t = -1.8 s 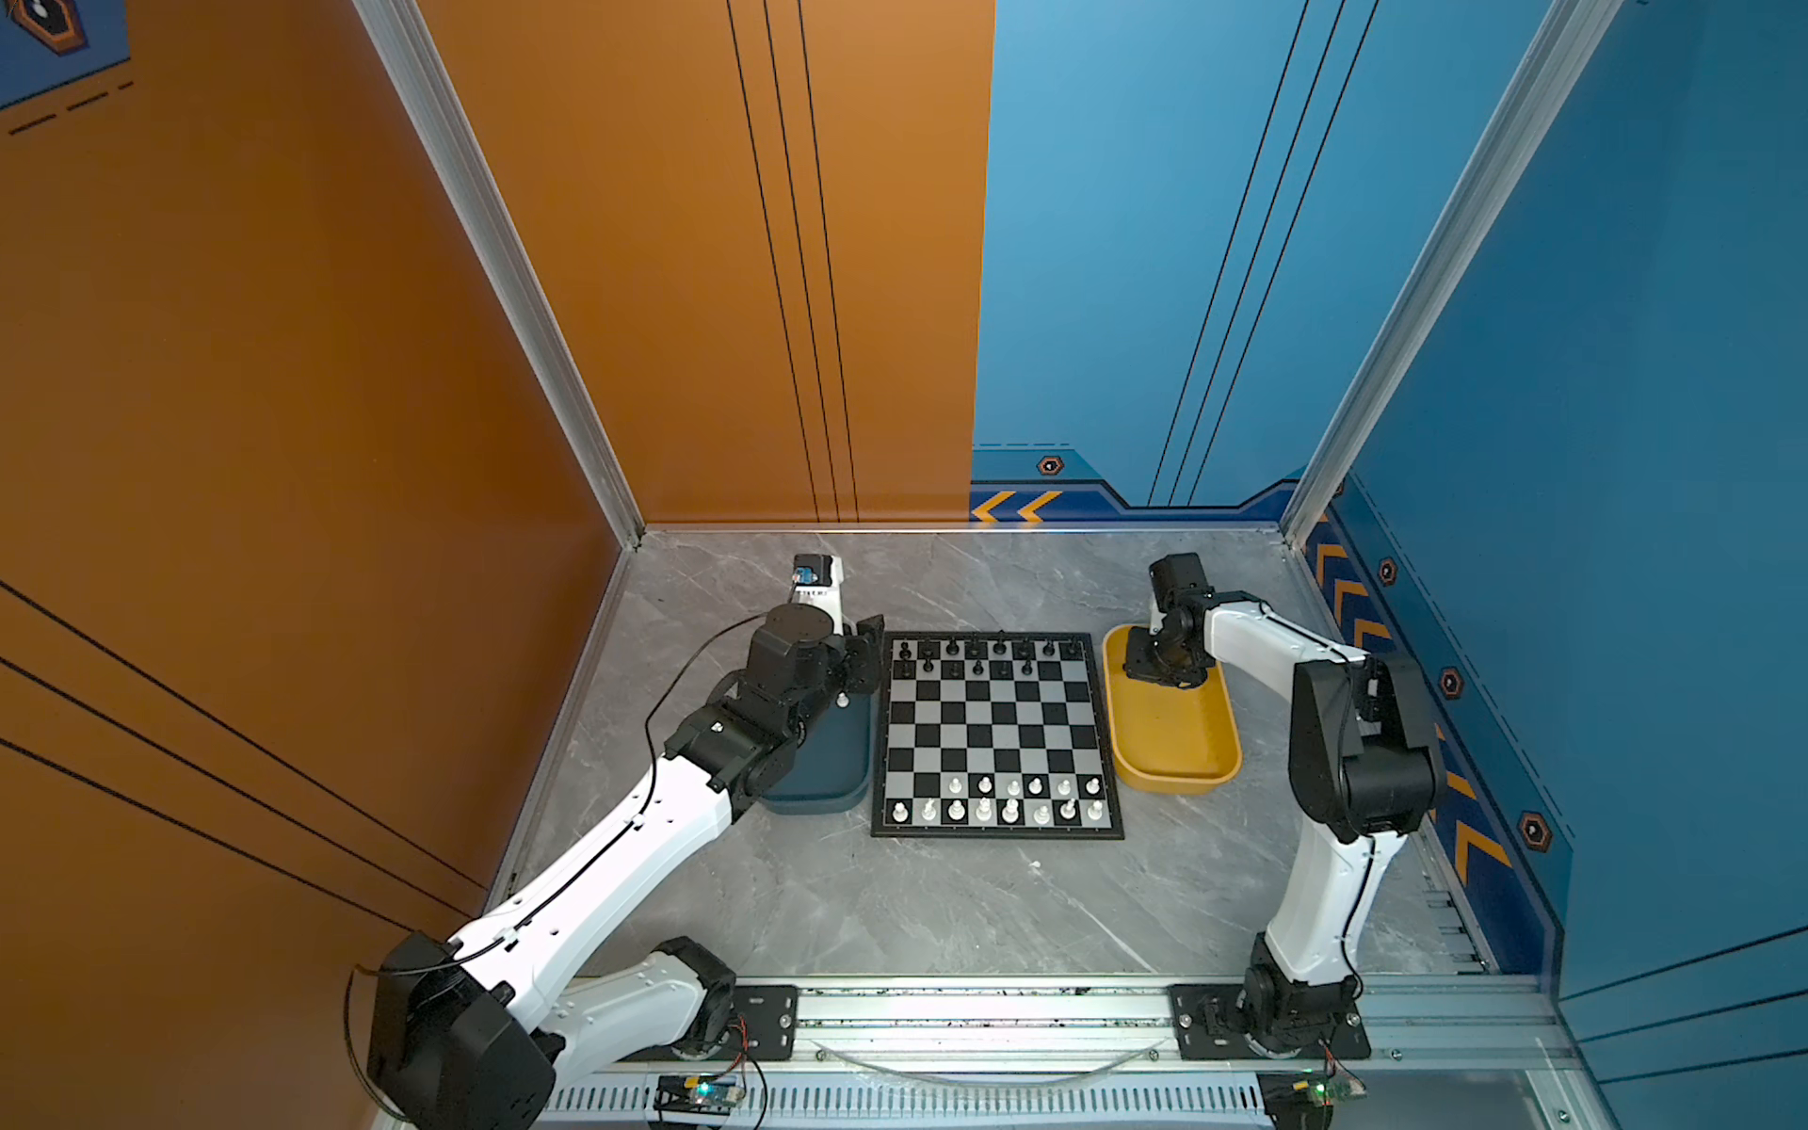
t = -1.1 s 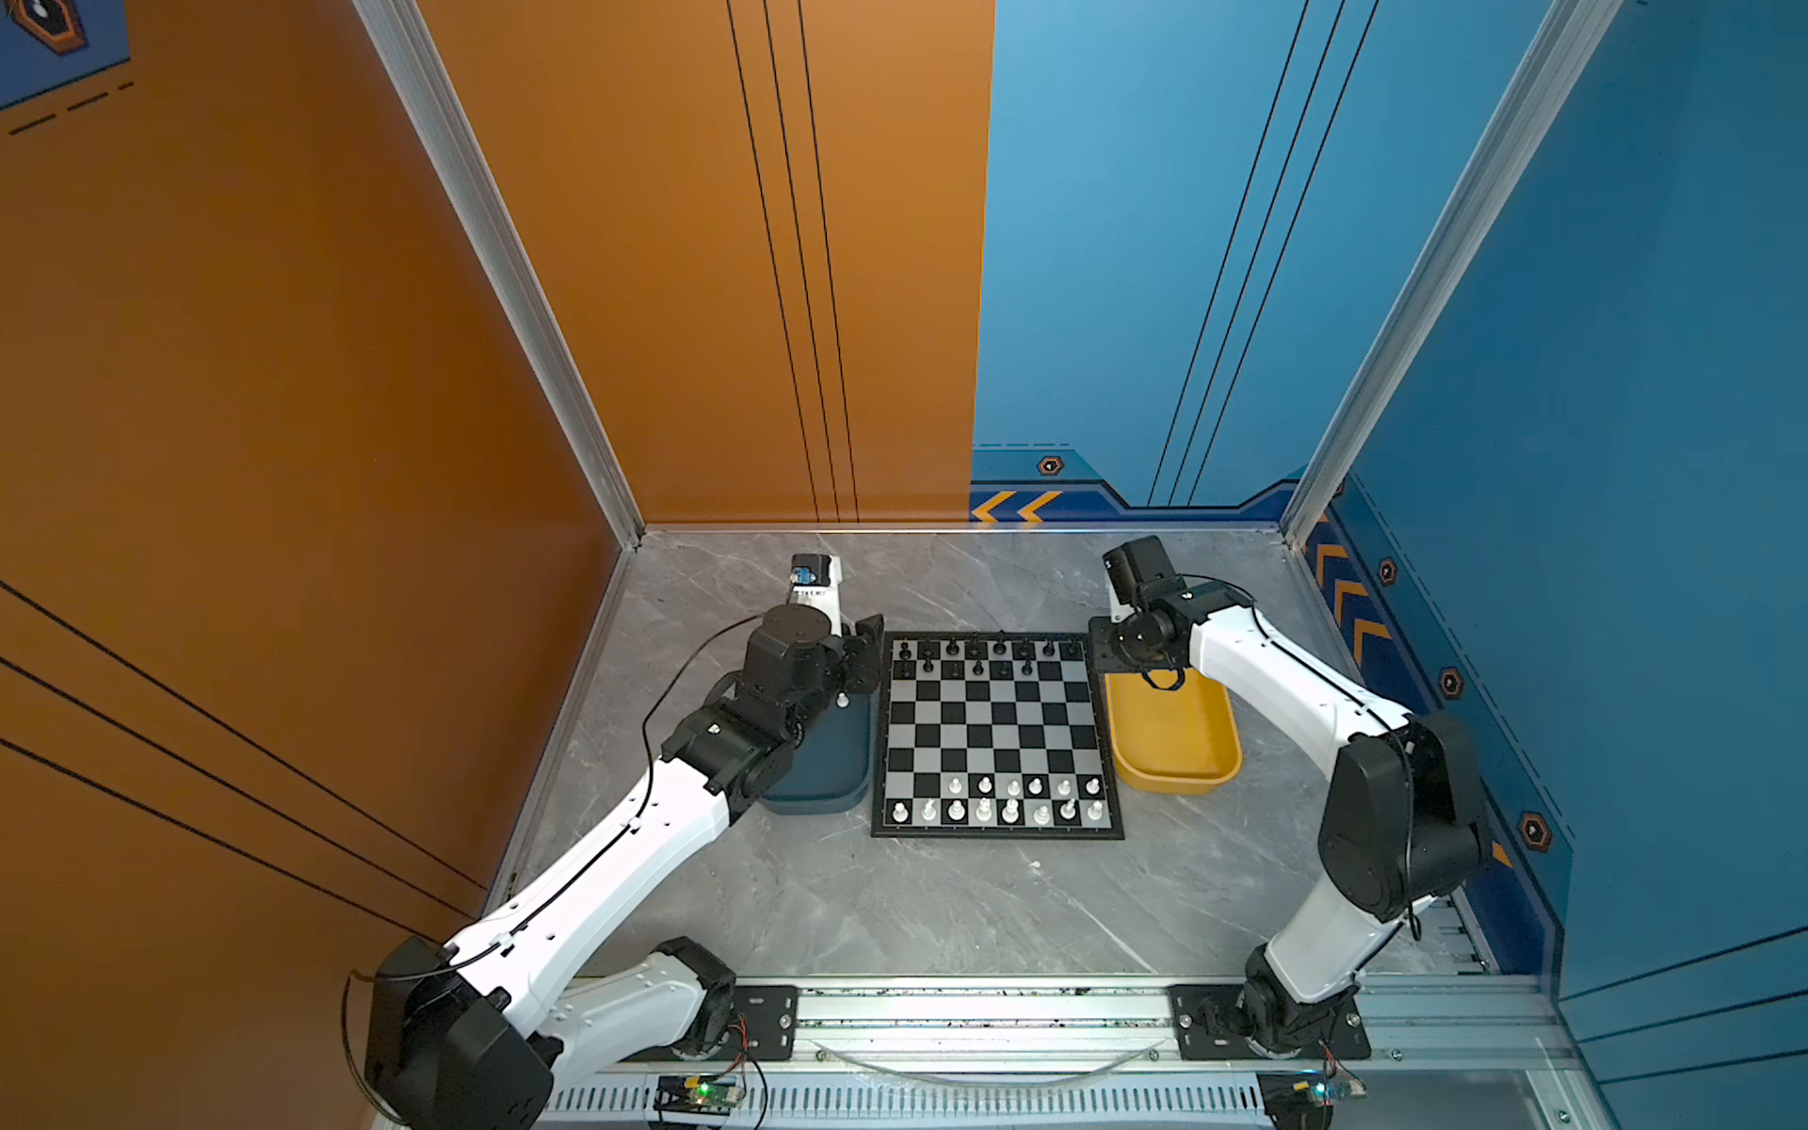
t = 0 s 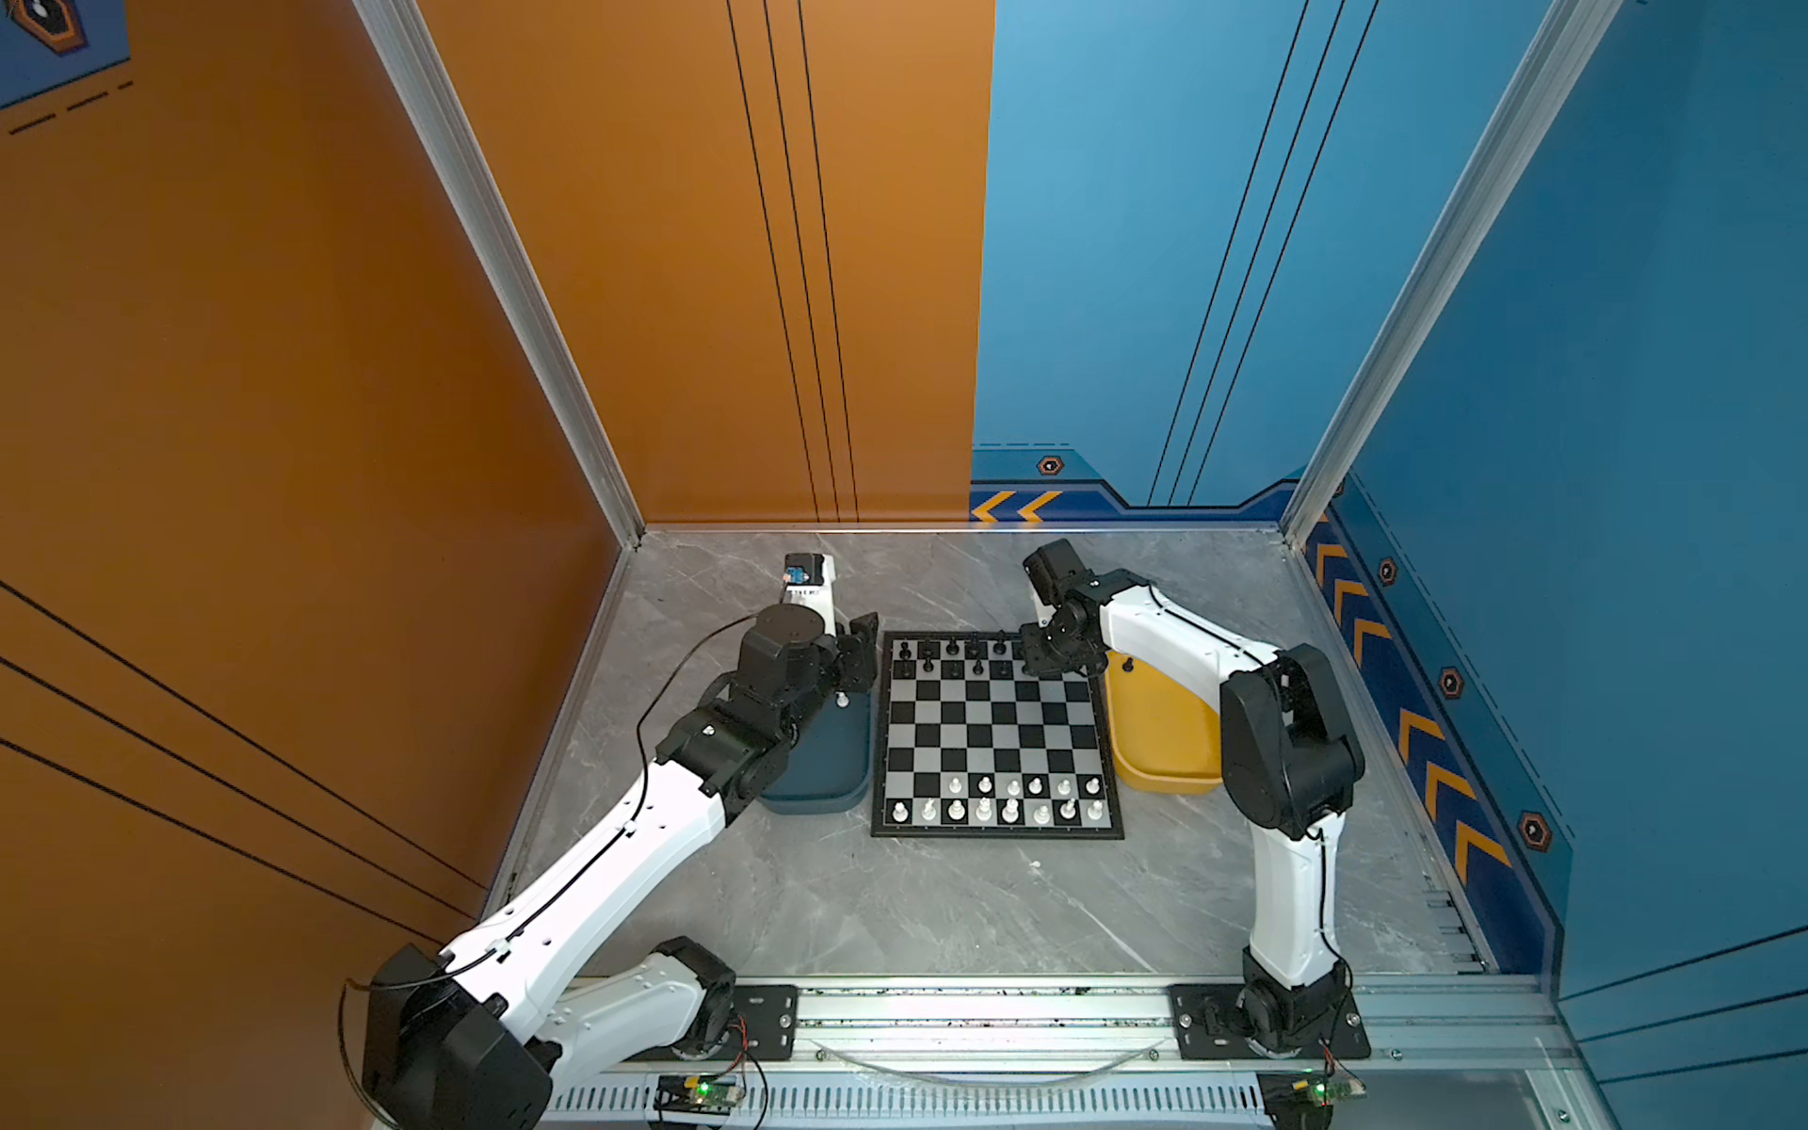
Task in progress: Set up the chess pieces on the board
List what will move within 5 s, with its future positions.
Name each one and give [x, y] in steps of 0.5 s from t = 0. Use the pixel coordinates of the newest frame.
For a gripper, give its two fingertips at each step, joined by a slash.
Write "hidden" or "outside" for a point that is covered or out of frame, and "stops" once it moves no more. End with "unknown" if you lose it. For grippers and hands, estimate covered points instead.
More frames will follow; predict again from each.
robot's right gripper: [1042, 662]/[1047, 661] [1047, 667]/[1051, 666] [1048, 666]/[1052, 666] [1047, 666]/[1055, 666] [1045, 667]/[1056, 666] [1046, 673]/[1058, 671] [1052, 672]/[1066, 670] [1103, 629]/[1120, 629] [1135, 662]/[1152, 665] [1124, 661]/[1143, 664] [1124, 660]/[1137, 663]

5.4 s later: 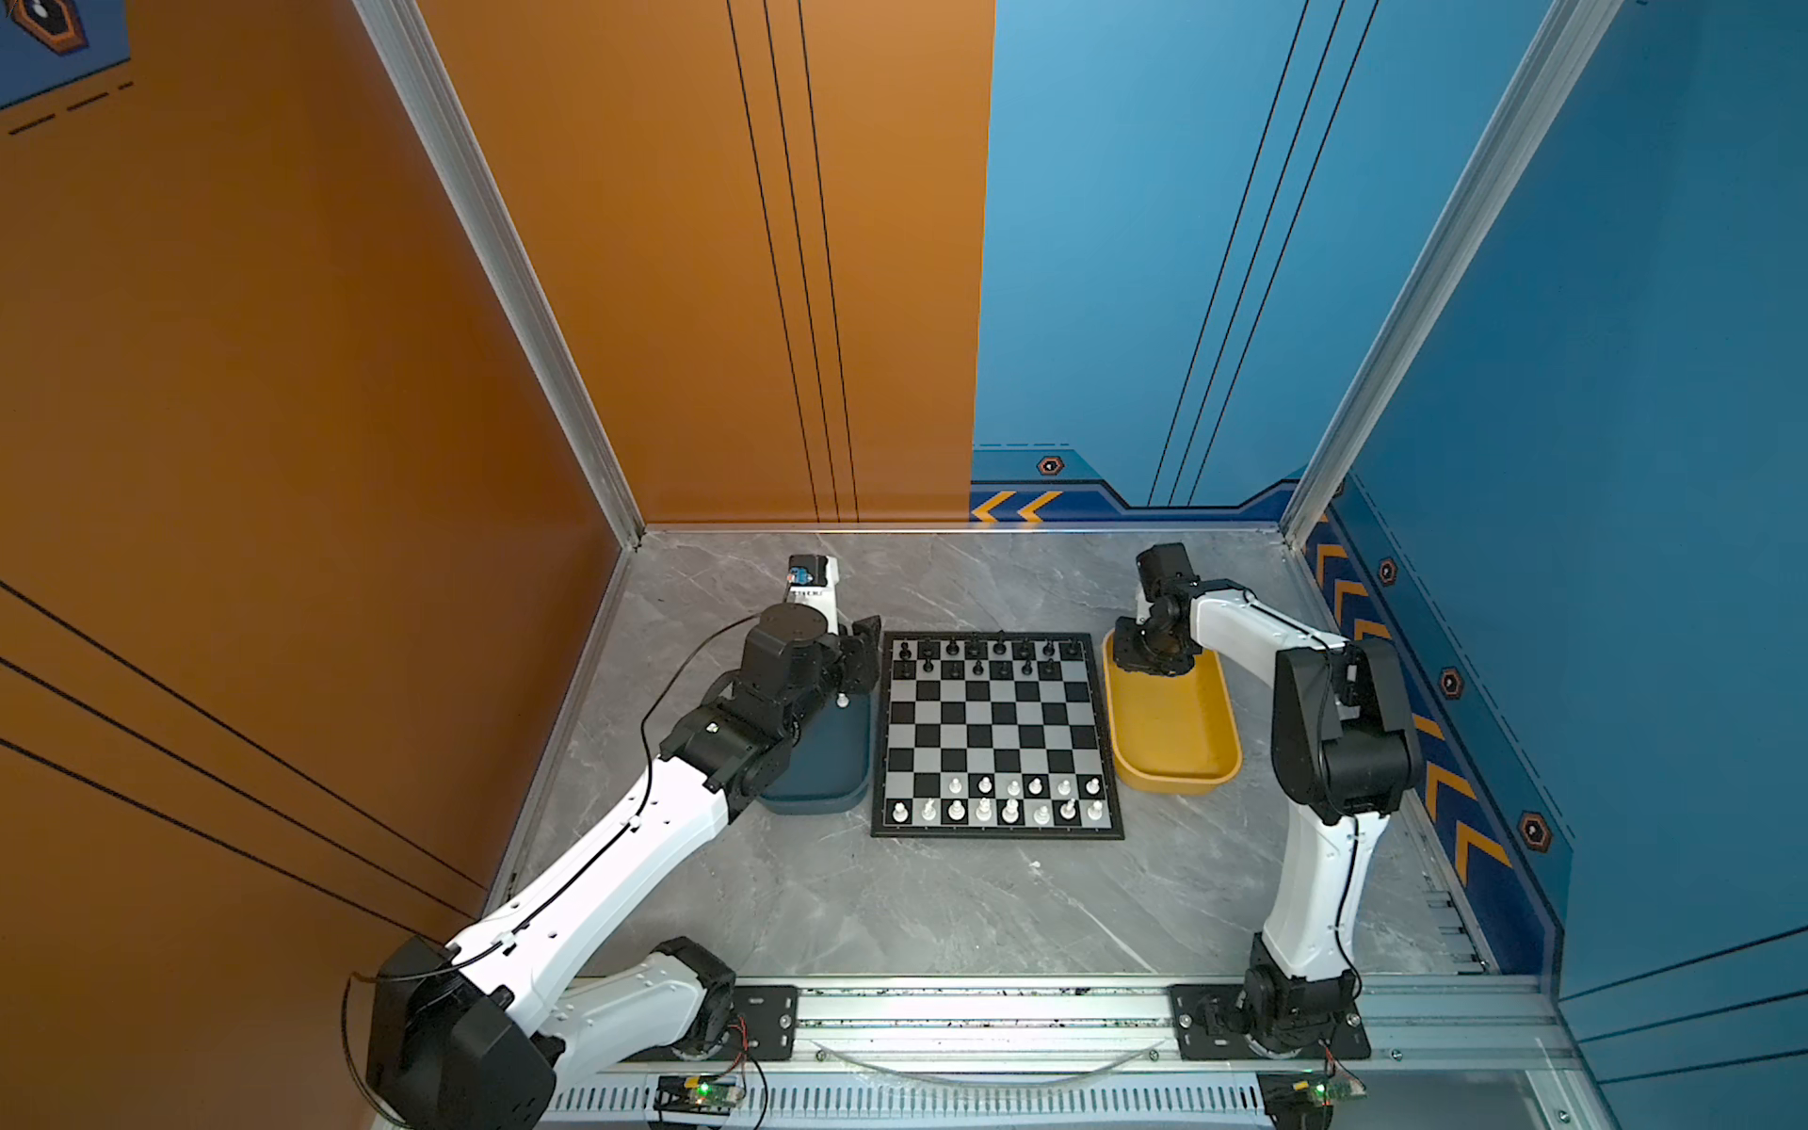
robot's right gripper: [1126, 661]/[1135, 663] [1128, 661]/[1132, 662] [1132, 659]/[1135, 660] [1109, 638]/[1112, 638] [1078, 667]/[1081, 666] [1070, 666]/[1074, 666] [1074, 662]/[1078, 662] [1074, 663]/[1077, 663] [1070, 667]/[1081, 667] [1067, 669]/[1082, 669] [1086, 654]/[1105, 654]

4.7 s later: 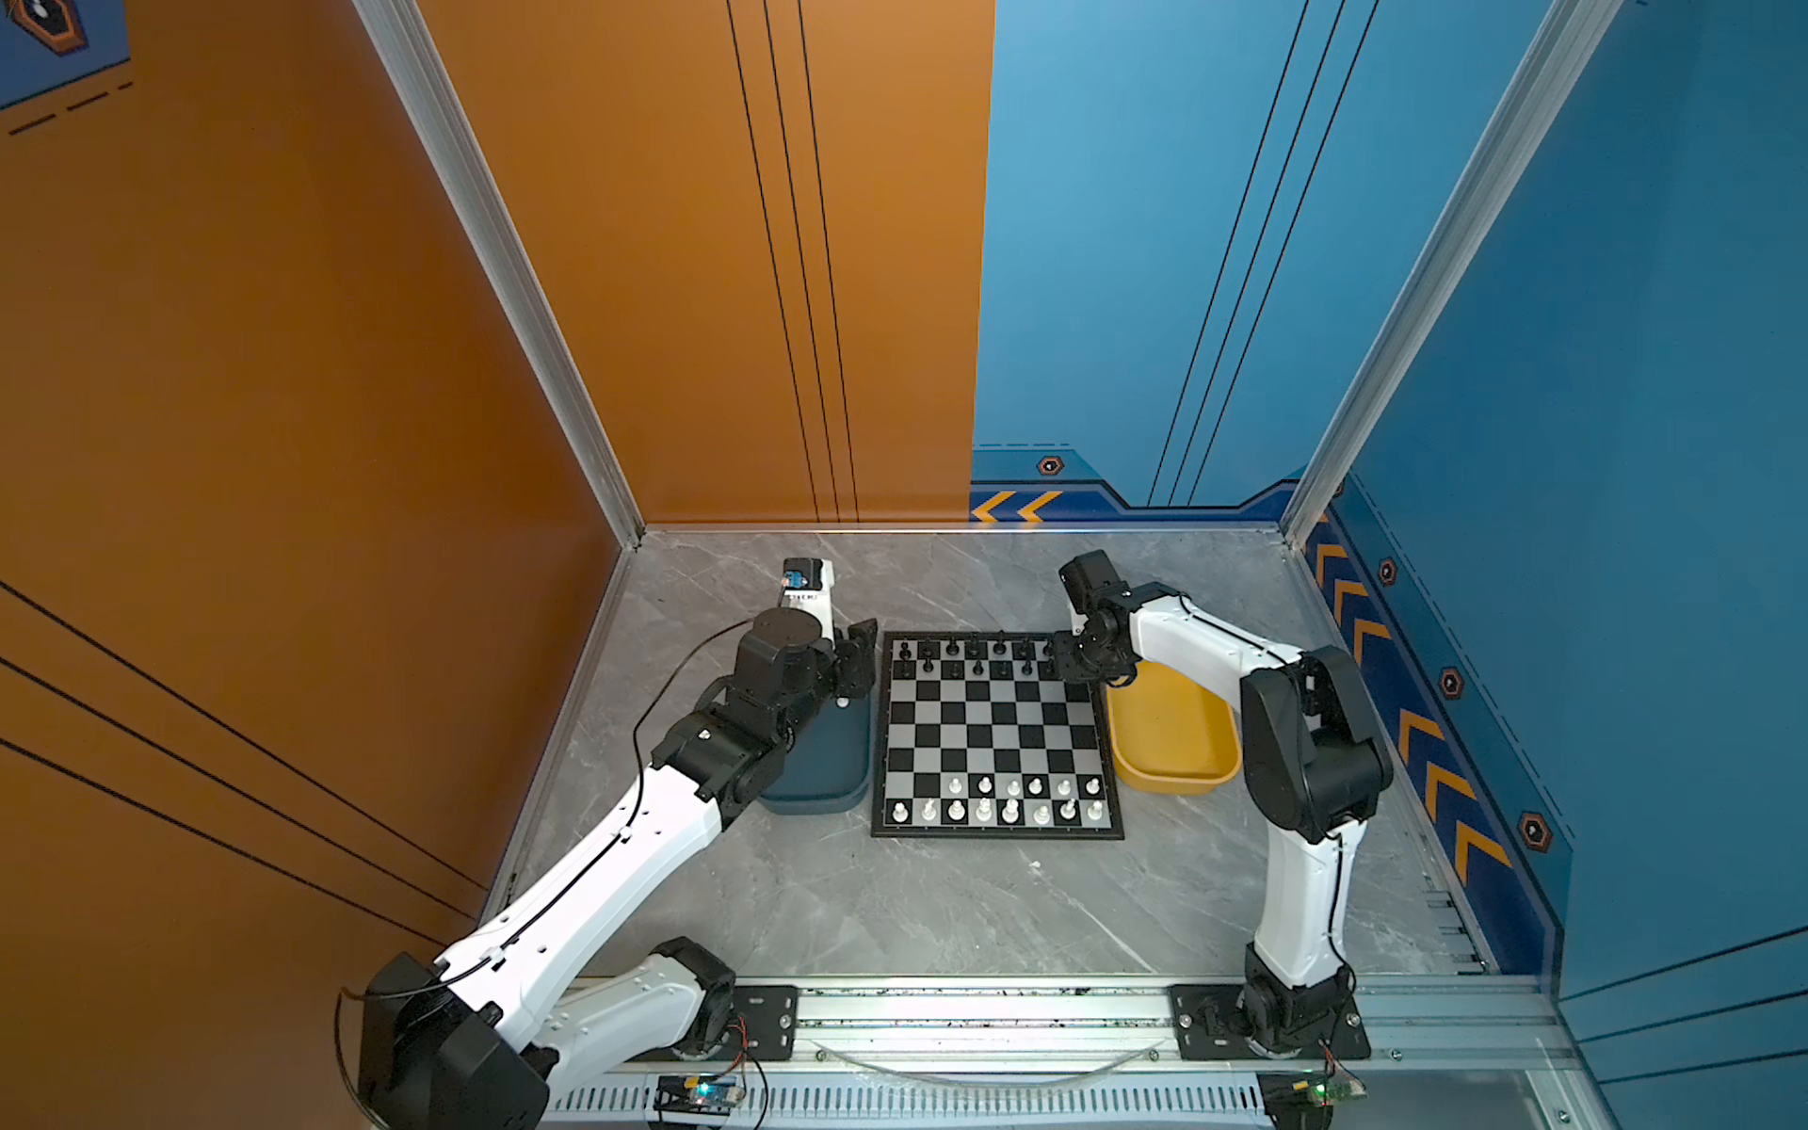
robot's left gripper: [833, 623]/[874, 624] [835, 624]/[875, 625] [821, 647]/[859, 649] [798, 688]/[830, 685] [821, 682]/[849, 678] [830, 686]/[850, 682] [835, 689]/[848, 687] [836, 686]/[845, 684] [841, 682]/[842, 682] [838, 676]/[839, 676] [814, 674]/[829, 672]
robot's right gripper: [1069, 670]/[1085, 670] [1099, 635]/[1120, 636] [1101, 583]/[1124, 589] [1096, 589]/[1118, 596] [1097, 589]/[1119, 596] [1097, 590]/[1119, 598] [1094, 594]/[1115, 601] stops

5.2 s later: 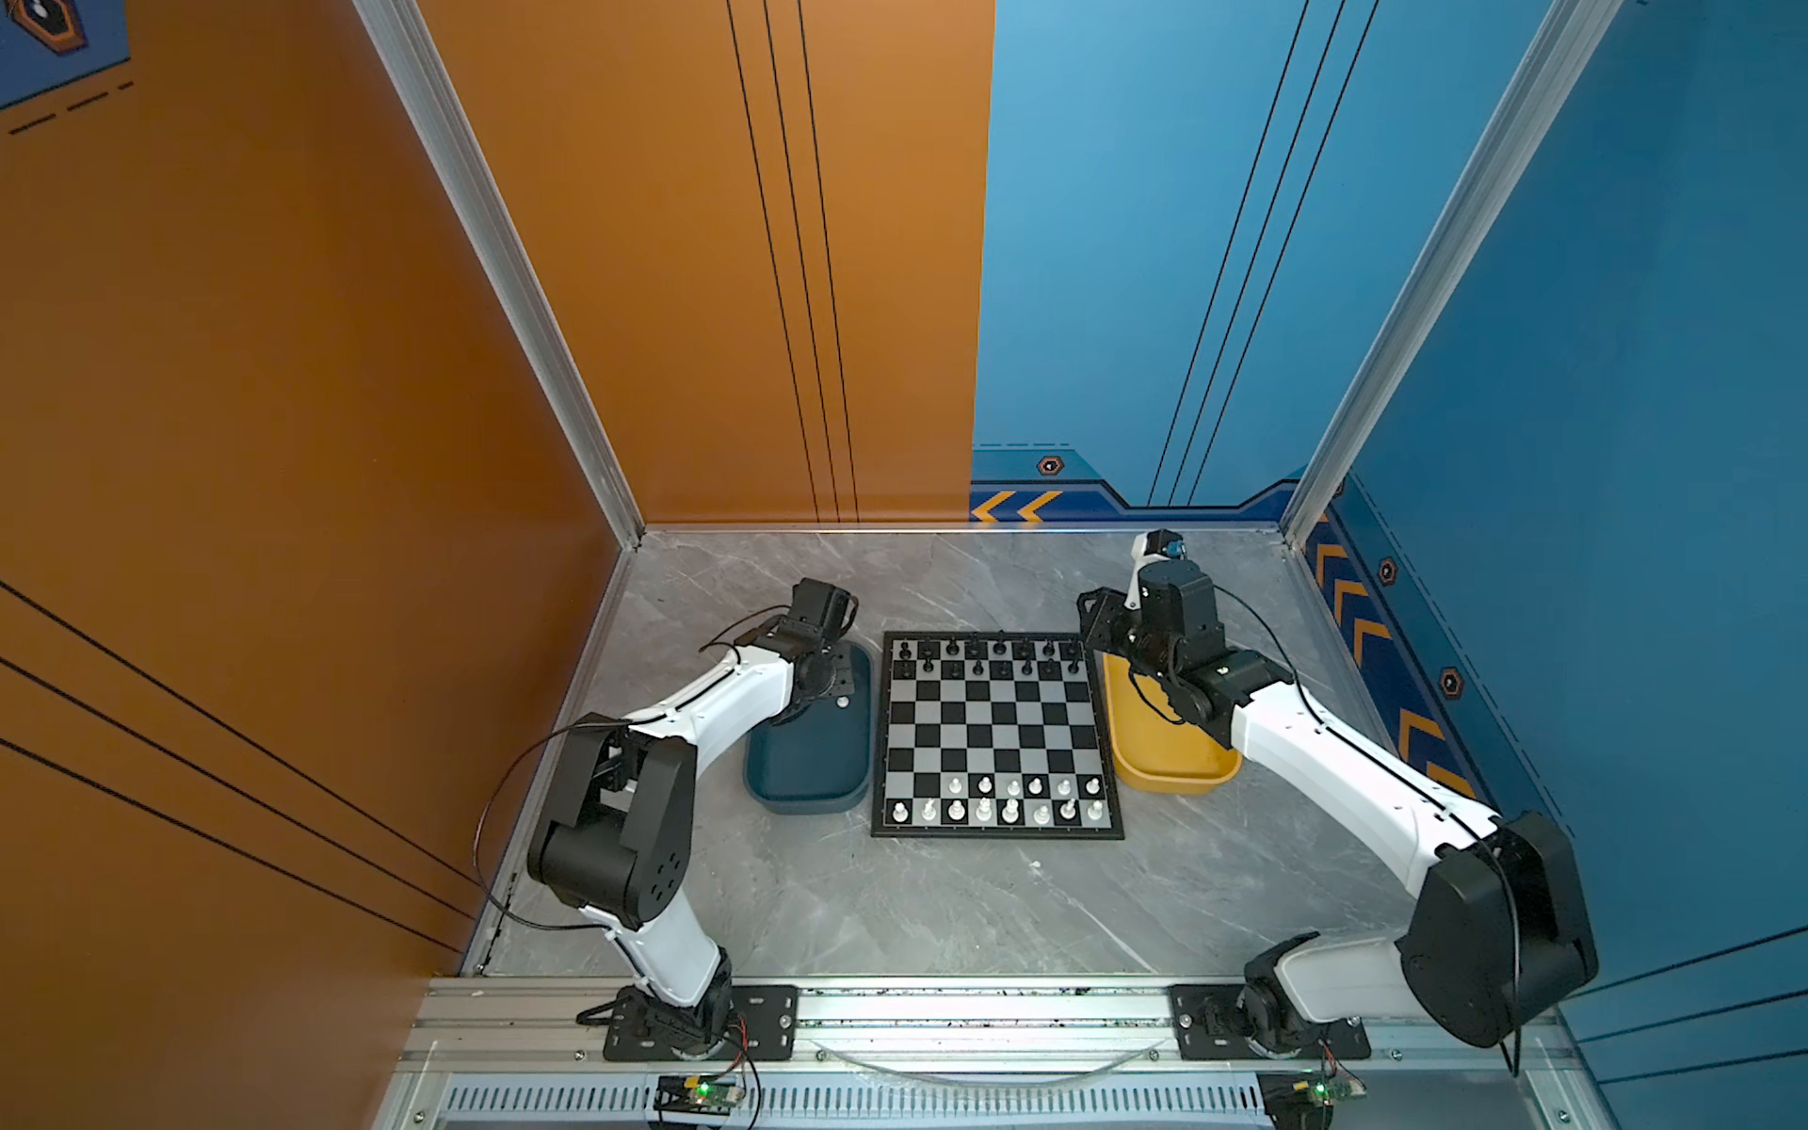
robot's left gripper: [813, 678]/[834, 676] [824, 697]/[847, 696] [830, 704]/[848, 703] [837, 699]/[848, 699] [841, 699]/[844, 699] [850, 677]/[854, 677] [907, 694]/[911, 695] [933, 748]/[937, 750] [933, 770]/[937, 772] [930, 779]/[934, 781] [929, 784]/[933, 786]

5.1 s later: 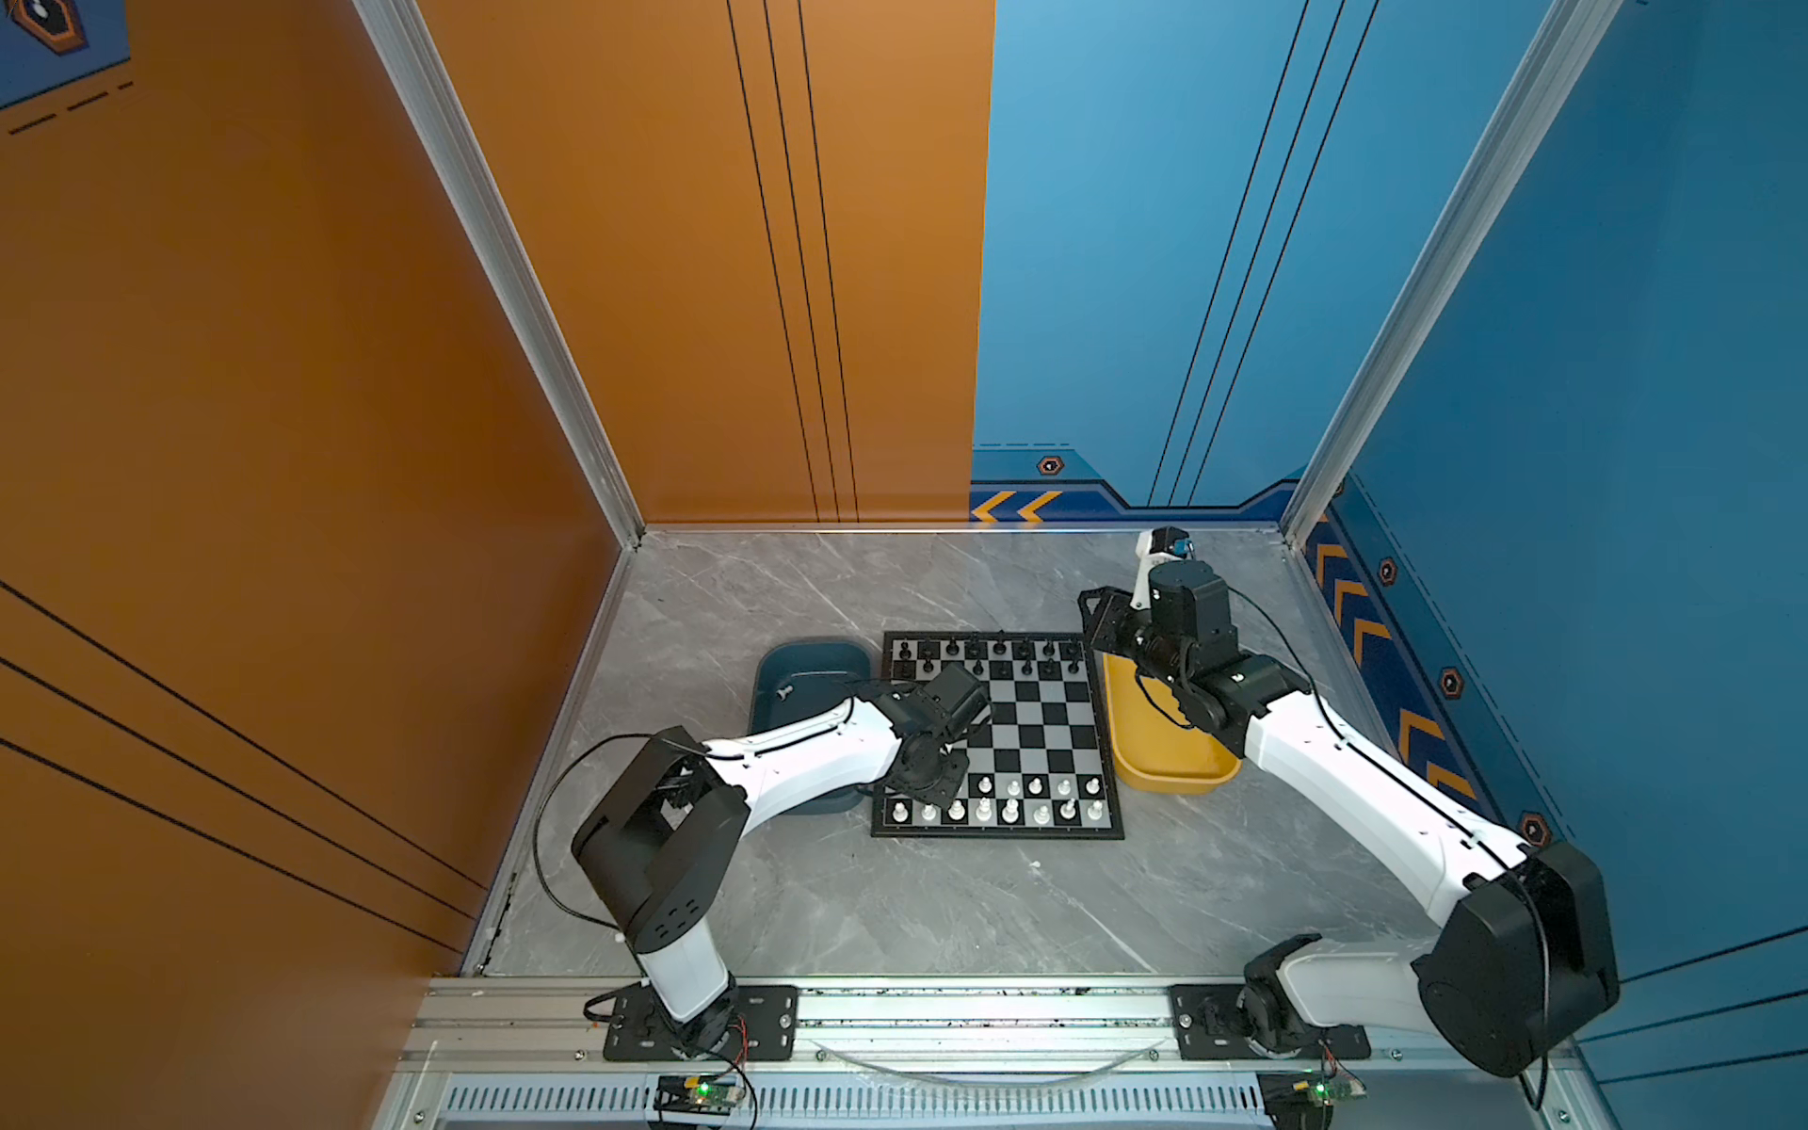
robot's left gripper: [929, 784]/[933, 786] [924, 787]/[936, 793] [922, 786]/[938, 794] [920, 777]/[938, 785] [887, 711]/[909, 719] [789, 685]/[819, 688] [789, 690]/[814, 693] [782, 688]/[807, 691] [777, 690]/[802, 692] [798, 695]/[821, 696] [809, 702]/[832, 703]

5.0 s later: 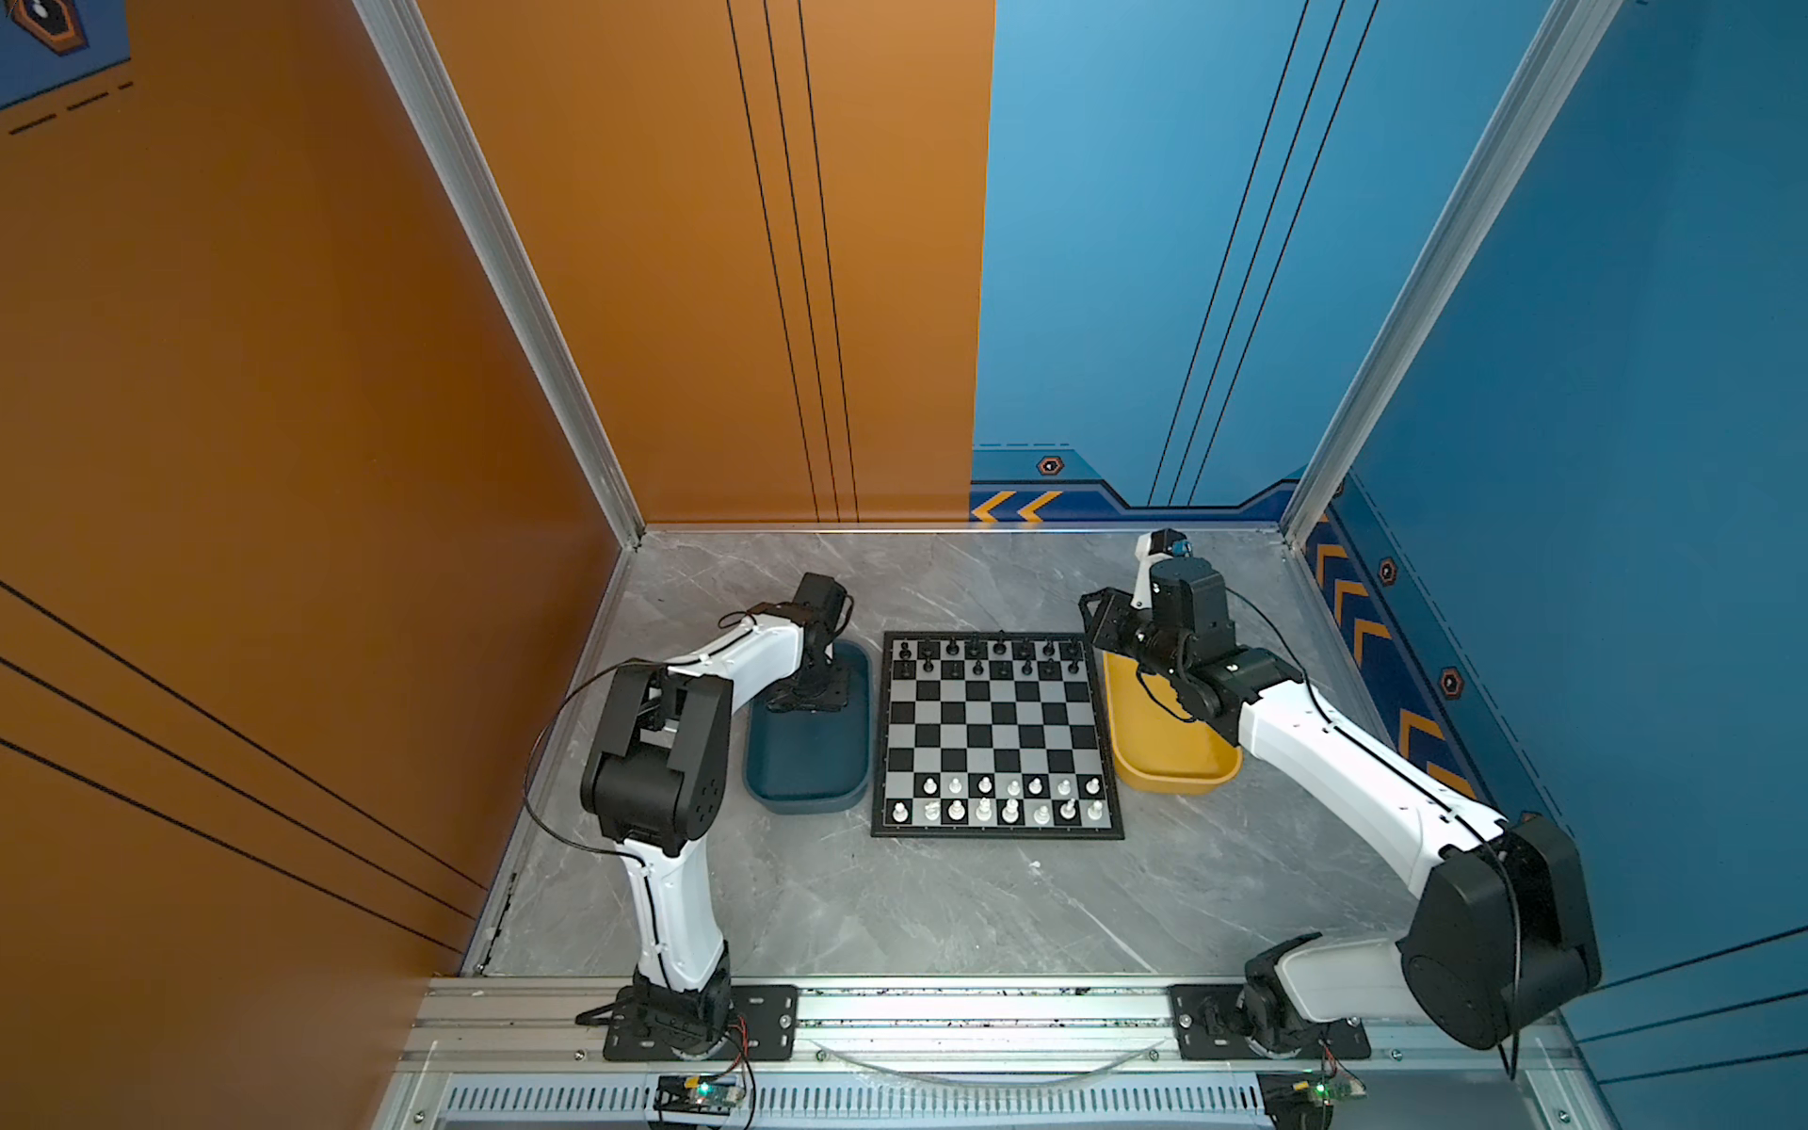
white pawn: [811, 706] [814, 709] hidden hidden hidden [850, 684] hidden hidden hidden hidden hidden
robot's left gripper: [809, 702]/[832, 703] [805, 702]/[825, 702] [800, 706]/[817, 706] [804, 703]/[819, 703] [812, 703]/[816, 703] [815, 703]/[820, 703] [828, 684]/[848, 684] [833, 673]/[856, 673] [835, 679]/[850, 679] stops

